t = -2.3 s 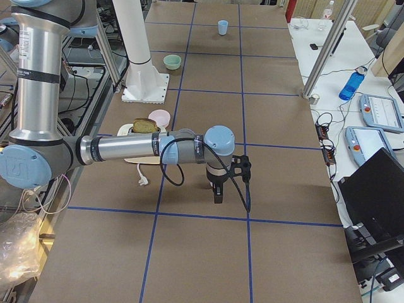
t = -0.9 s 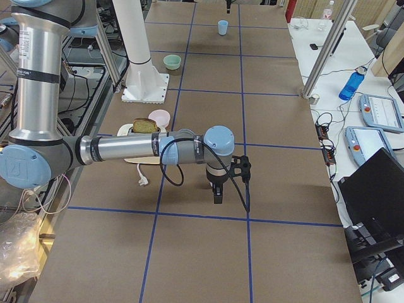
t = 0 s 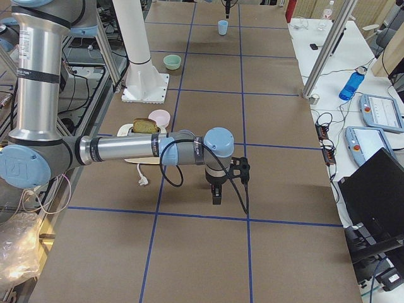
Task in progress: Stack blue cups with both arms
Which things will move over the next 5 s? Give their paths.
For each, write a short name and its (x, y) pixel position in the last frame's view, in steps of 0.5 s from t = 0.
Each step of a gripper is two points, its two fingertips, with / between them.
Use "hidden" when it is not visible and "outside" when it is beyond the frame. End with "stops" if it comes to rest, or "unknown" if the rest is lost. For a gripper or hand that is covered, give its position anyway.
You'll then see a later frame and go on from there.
light blue cup: (223, 27) (223, 27) (223, 27) (223, 27) (224, 27) (227, 28) (232, 32) (228, 45) (224, 57) (218, 65) (216, 71)
robot's left gripper: (226, 14)/(226, 18) (223, 16)/(222, 21) (222, 19)/(221, 23) (221, 22)/(221, 24) (221, 23)/(221, 23) (224, 21)/(224, 22) (230, 29)/(230, 29) (226, 47)/(226, 47) (223, 53)/(223, 53) (218, 59)/(218, 59) (213, 68)/(213, 68)
robot's right gripper: (215, 179)/(216, 201) (215, 177)/(215, 198) (213, 173)/(214, 194) (212, 171)/(214, 192) (213, 171)/(214, 191) (213, 171)/(214, 191) (212, 169)/(215, 188) (211, 169)/(215, 186) (219, 171)/(224, 187) (221, 171)/(226, 187) (222, 171)/(227, 186)

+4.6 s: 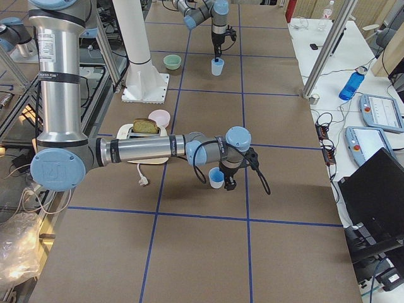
light blue cup: (217, 67) (215, 72) (214, 78) (215, 82) (215, 85) stops
robot's left gripper: (216, 61)/(216, 61) (213, 69)/(213, 69) (212, 71)/(212, 71) (213, 78)/(213, 78) (214, 80)/(214, 80) (214, 80)/(214, 80) (214, 80)/(214, 80) (214, 80)/(214, 80) (214, 80)/(214, 81) (213, 78)/(215, 81) (215, 72)/(217, 78)

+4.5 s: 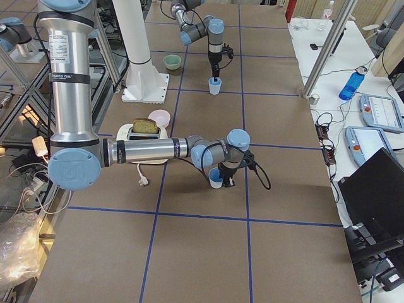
light blue cup: (217, 178) (218, 175) (219, 172) (221, 161) (222, 132) (223, 104) (220, 86) (215, 77) (215, 74) stops
robot's left gripper: (213, 78)/(214, 81) (215, 73)/(217, 78) (219, 66)/(221, 71) (225, 56)/(226, 62) (230, 48)/(230, 54) (234, 40)/(233, 46) (235, 33)/(233, 39) stops
robot's right gripper: (221, 178)/(224, 185) (221, 178)/(223, 184) (222, 180)/(222, 181) (226, 168)/(227, 169) (236, 134)/(236, 135) (230, 102)/(230, 103) (221, 88)/(221, 89) (215, 78)/(215, 79) (215, 73)/(215, 74) (217, 75)/(217, 75) (217, 77)/(217, 77)

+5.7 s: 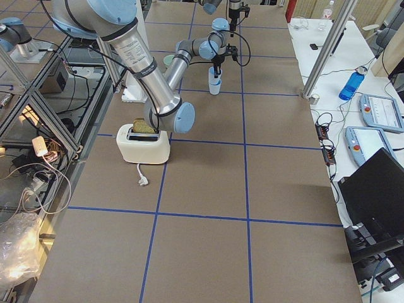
robot's left gripper: (233, 31)/(230, 37) (233, 31)/(230, 37) (233, 31)/(231, 37) (233, 31)/(231, 37) (233, 31)/(231, 37) (233, 31)/(231, 37) (233, 31)/(231, 37) (236, 25)/(234, 30) (242, 12)/(239, 18) outside/(243, 5) outside
robot's right gripper: (216, 78)/(216, 78) (216, 78)/(216, 79) (217, 78)/(217, 78) (217, 79)/(218, 79) (218, 80)/(218, 80) (218, 78)/(218, 81) (218, 73)/(220, 82) (231, 80)/(233, 92) (252, 99)/(251, 113) (256, 124)/(257, 139) (244, 164)/(246, 183)

